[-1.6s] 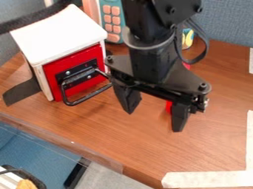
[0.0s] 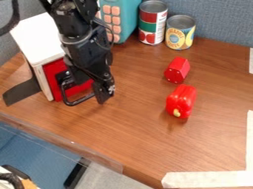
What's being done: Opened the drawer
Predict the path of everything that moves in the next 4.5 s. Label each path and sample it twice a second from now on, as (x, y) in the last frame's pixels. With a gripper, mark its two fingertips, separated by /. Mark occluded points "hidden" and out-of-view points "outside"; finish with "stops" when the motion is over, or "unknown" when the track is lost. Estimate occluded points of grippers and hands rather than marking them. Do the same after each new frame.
red-fronted wooden drawer with black handle: (64, 60) (64, 60) (64, 60) (64, 60) (64, 60) (69, 65) (77, 73) (83, 80) (91, 90) (92, 92)
black robot gripper: (79, 84)/(100, 103) (76, 87)/(96, 107) (73, 91)/(91, 110) (74, 95)/(89, 112) (80, 101)/(85, 107) (86, 107)/(91, 112) (96, 113)/(101, 119) (104, 122)/(109, 127) (113, 136)/(118, 142) (116, 138)/(121, 144)

